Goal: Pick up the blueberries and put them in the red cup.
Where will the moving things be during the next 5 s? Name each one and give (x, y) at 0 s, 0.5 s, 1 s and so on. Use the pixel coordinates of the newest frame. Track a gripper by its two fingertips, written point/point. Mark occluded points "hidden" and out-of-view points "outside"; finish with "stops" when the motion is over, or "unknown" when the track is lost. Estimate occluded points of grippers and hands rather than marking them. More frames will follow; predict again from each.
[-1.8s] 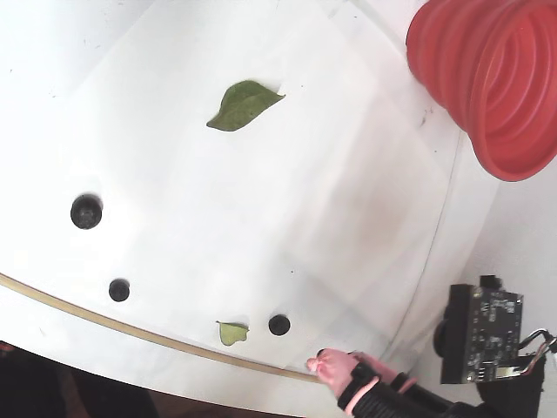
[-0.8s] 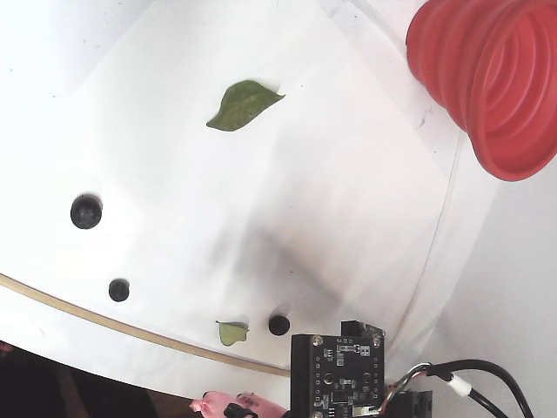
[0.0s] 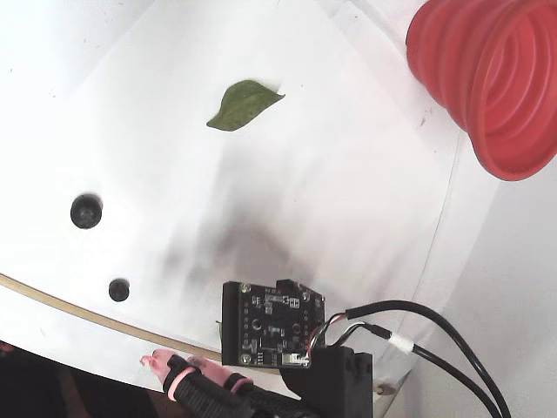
small blueberry: (119, 290) (119, 290) (119, 290) (119, 290) (119, 290) (119, 290) (119, 290) (119, 290) (117, 290) (121, 290) (142, 288)
pink-tipped black gripper: (147, 361)/(189, 361) (125, 355)/(166, 356) (102, 349)/(142, 352) (93, 337)/(132, 341) (92, 321)/(131, 327) (92, 305)/(131, 312) (91, 292)/(130, 299) (88, 288)/(126, 295) (91, 289)/(125, 296) (100, 290)/(131, 296) (120, 288)/(153, 293)

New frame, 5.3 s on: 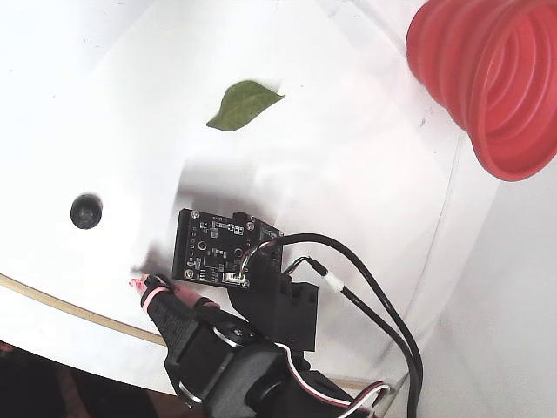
small blueberry: (160, 284) (200, 280) (241, 277) hidden hidden hidden hidden hidden hidden hidden hidden
pink-tipped black gripper: (138, 284)/(171, 287) (178, 280)/(210, 284) (219, 275)/(250, 281) (254, 279)/(284, 286) (300, 271)/(326, 281) (359, 238)/(379, 254) (403, 214)/(419, 233) (432, 201)/(446, 222) (461, 187)/(473, 212) (487, 179)/(496, 206) (495, 179)/(504, 207)

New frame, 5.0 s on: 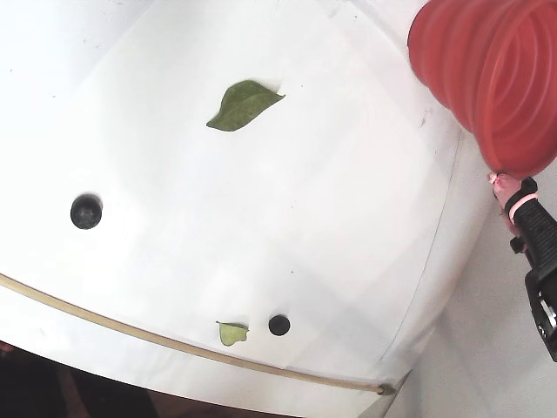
small blueberry: hidden (524, 196) (535, 170) (490, 103) hidden hidden hidden hidden hidden hidden hidden
pink-tipped black gripper: (495, 179)/(504, 207) (517, 183)/(522, 212) (540, 173)/(544, 203) outside (531, 165)/(533, 198) (504, 204)/(508, 235) (430, 260)/(447, 279) (345, 318)/(379, 323) (286, 338)/(327, 336) (219, 338)/(265, 336) (165, 334)/(214, 333)

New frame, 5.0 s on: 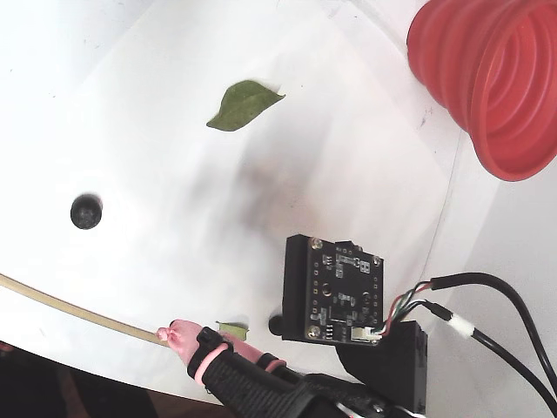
large blueberry: (86, 212) (86, 212) (86, 212) (86, 212) (86, 212) (86, 212) (86, 212) (86, 212) (86, 212) (102, 213) (121, 214)
pink-tipped black gripper: (165, 334)/(214, 333) (128, 318)/(179, 321) (112, 280)/(165, 287) (96, 249)/(150, 259) (79, 242)/(132, 252) (62, 235)/(115, 245) (55, 221)/(107, 231) (53, 218)/(101, 227) (54, 215)/(99, 223) (70, 215)/(115, 223) (90, 216)/(134, 223)

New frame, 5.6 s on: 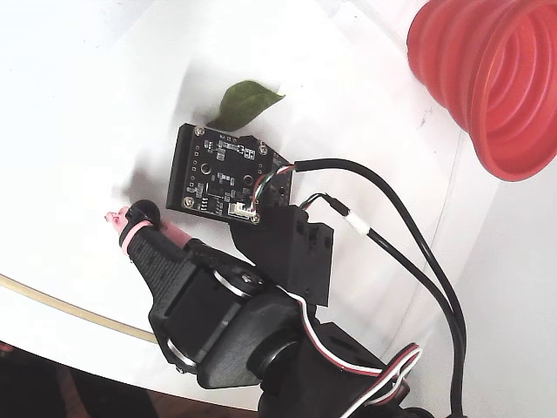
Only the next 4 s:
large blueberry: (144, 216) (180, 244) (215, 273) (272, 292) (331, 277) (395, 259) (456, 237) (497, 214) (539, 191)
pink-tipped black gripper: (113, 218)/(158, 224) (149, 246)/(193, 251) (185, 275)/(228, 279) (244, 294)/(283, 297) (306, 278)/(340, 285) (374, 256)/(400, 271) (439, 231)/(457, 253) (484, 205)/(495, 231) (528, 179)/(533, 209)

